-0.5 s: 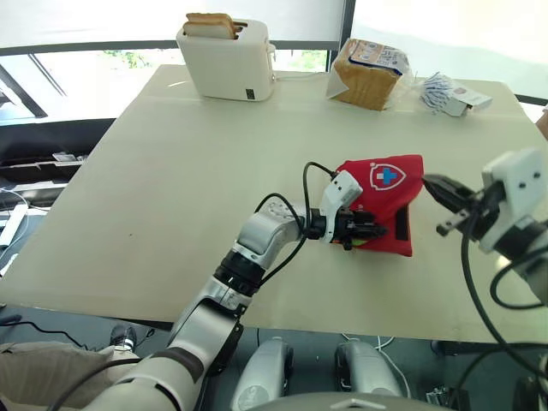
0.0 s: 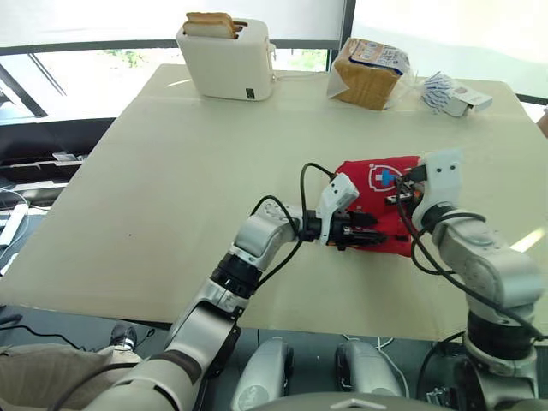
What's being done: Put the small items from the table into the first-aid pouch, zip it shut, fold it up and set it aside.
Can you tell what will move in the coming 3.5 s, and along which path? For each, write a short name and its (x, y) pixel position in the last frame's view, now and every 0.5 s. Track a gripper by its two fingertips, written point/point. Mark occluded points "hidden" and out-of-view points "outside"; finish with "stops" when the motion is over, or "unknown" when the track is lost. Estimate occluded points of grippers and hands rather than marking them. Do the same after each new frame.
red first-aid pouch: (375, 205) (372, 206) (369, 206) (393, 200) (457, 184) (509, 172) (518, 178) (520, 179)
left gripper: (378, 221)/(388, 237) (338, 208)/(348, 232) (298, 195)/(308, 226) (283, 183)/(294, 218) (305, 172)/(320, 206) (324, 162)/(341, 195) (328, 157)/(345, 192) (286, 172)/(308, 193)
right gripper: (396, 186)/(399, 181) (392, 201)/(393, 196) (388, 216)/(388, 212) (408, 219)/(408, 214) (466, 204)/(468, 197) (513, 195)/(517, 187) (516, 211)/(522, 200) (430, 204)/(461, 182)

